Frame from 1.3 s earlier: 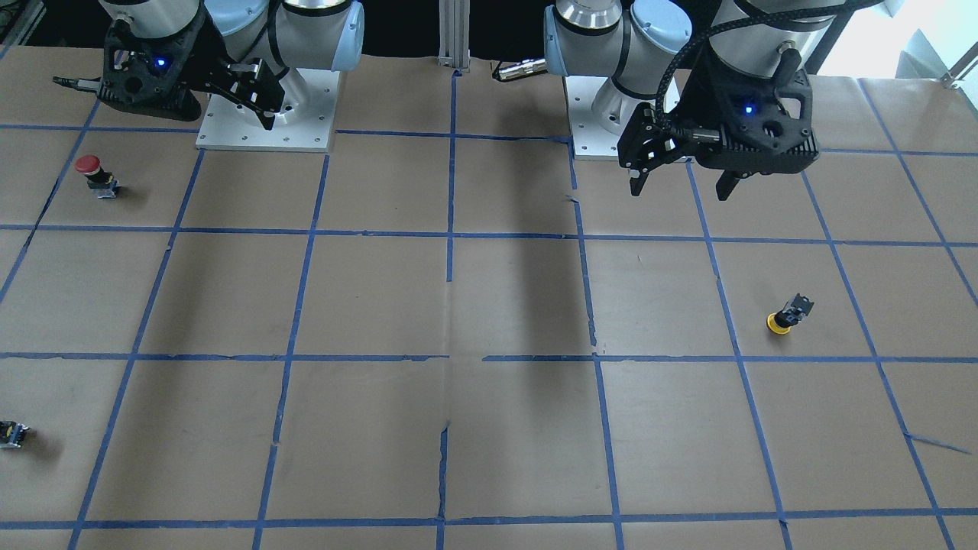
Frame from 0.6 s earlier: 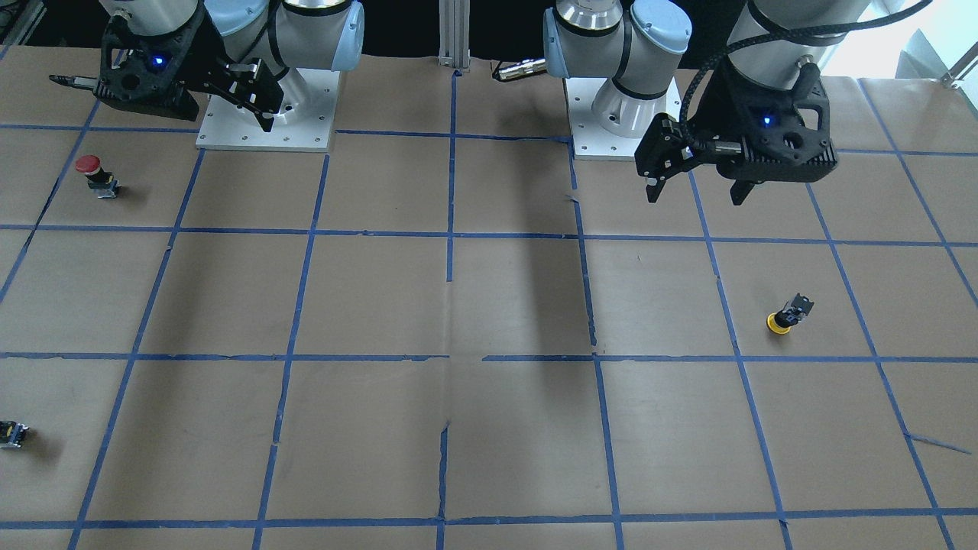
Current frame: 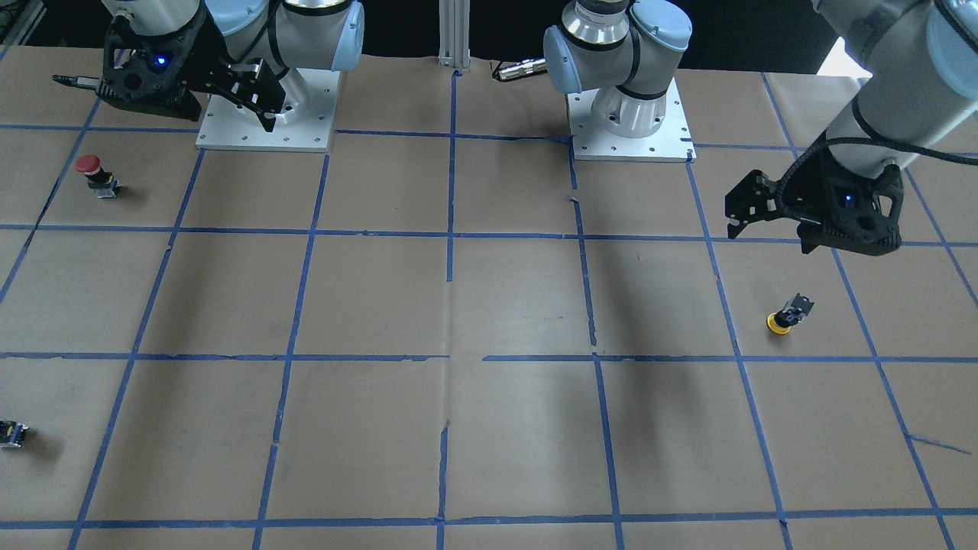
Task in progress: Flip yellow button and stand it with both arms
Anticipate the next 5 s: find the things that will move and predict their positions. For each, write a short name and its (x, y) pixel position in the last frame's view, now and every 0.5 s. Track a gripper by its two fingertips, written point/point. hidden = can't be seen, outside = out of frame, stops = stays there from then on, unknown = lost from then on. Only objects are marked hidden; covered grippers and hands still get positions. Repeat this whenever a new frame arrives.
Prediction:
yellow push button: (790, 315) (790, 315) (790, 315) (790, 315) (790, 315) (771, 307) (753, 299) (723, 286) (626, 244) (530, 203) (465, 157)
robot's left gripper: (798, 245)/(731, 232) (824, 285)/(764, 261) (826, 303)/(774, 276) (821, 315)/(772, 285) (815, 323)/(772, 294) (804, 320)/(778, 301) (798, 309)/(782, 297) (746, 290)/(731, 275) (655, 260)/(642, 243) (551, 217)/(542, 197) (483, 162)/(477, 141)
robot's right gripper: (269, 126)/(201, 117) (270, 126)/(203, 117) (270, 127)/(203, 117) (274, 126)/(208, 116) (276, 127)/(210, 118) (276, 127)/(211, 117) (277, 126)/(212, 117) (278, 126)/(213, 117) (284, 124)/(219, 115) (338, 123)/(284, 120) (363, 135)/(323, 126)

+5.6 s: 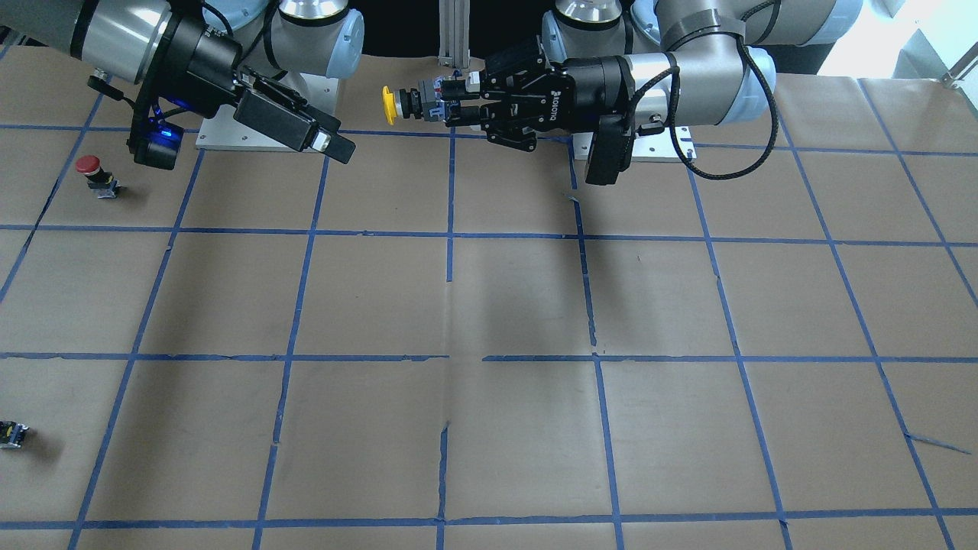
yellow push button: (416, 102) (416, 101) (416, 101) (416, 101) (416, 102) (416, 102) (416, 102) (402, 114) (382, 131) (297, 152) (212, 173)
robot's left gripper: (443, 117)/(441, 95) (441, 112)/(439, 90) (442, 113)/(439, 91) (441, 114)/(439, 92) (441, 115)/(439, 93) (441, 116)/(439, 94) (442, 117)/(439, 95) (446, 126)/(441, 91) (466, 146)/(453, 103) (539, 199)/(507, 166) (653, 217)/(597, 199)
robot's right gripper: (351, 151)/(339, 129) (372, 142)/(366, 113) (383, 127)/(377, 95) (399, 113)/(391, 80) (401, 116)/(394, 86) (404, 116)/(399, 94) (405, 113)/(401, 97) (403, 113)/(400, 97) (369, 138)/(365, 121) (306, 155)/(291, 145) (215, 168)/(193, 166)

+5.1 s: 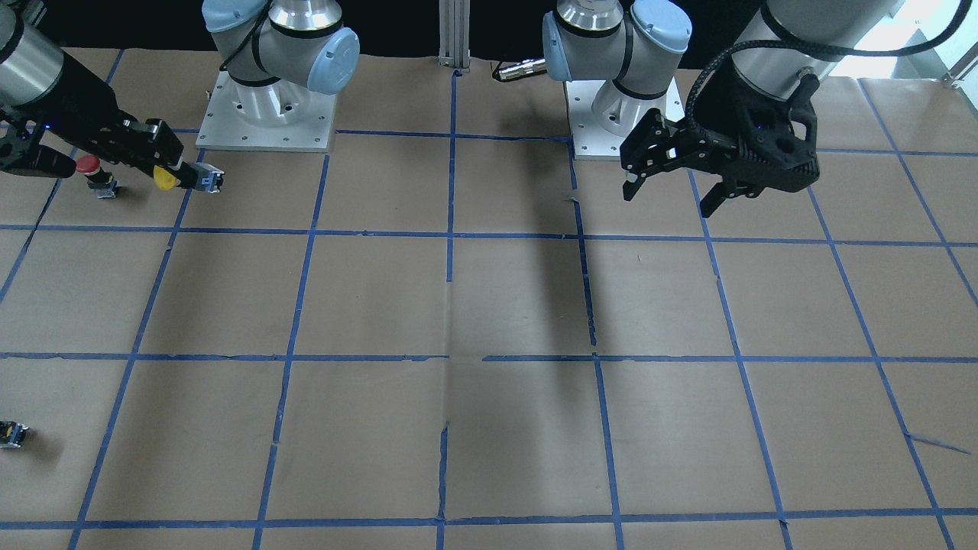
yellow push button: (188, 179) (150, 203) (112, 228) (80, 246) (60, 265) (46, 289) (48, 289) (53, 285) stops
robot's left gripper: (689, 213)/(624, 198) (740, 188)/(660, 180) (749, 173)/(667, 169) (745, 168)/(664, 164) (739, 174)/(660, 168) (724, 170)/(648, 164) (720, 167)/(645, 164) (715, 169)/(641, 165) (718, 169)/(643, 166) stops
robot's right gripper: (192, 175)/(169, 174) (139, 207)/(112, 209) (116, 228)/(87, 233) (94, 239)/(63, 245) (58, 267)/(27, 273) (50, 286)/(20, 291) (57, 283)/(27, 287) (62, 278)/(32, 282) (65, 279)/(35, 283) (75, 272)/(16, 280) (69, 261)/(0, 266)

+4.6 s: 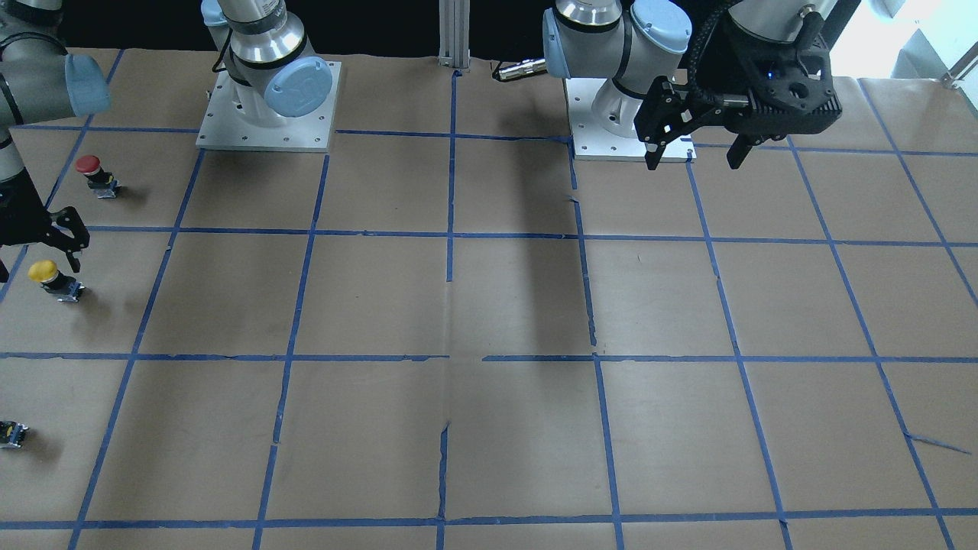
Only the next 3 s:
robot's right gripper: (75, 270)/(13, 279) (68, 258)/outside (64, 234)/outside (92, 199)/(25, 196) (206, 141)/(138, 134) (275, 123)/(206, 118) (274, 147)/(202, 143)

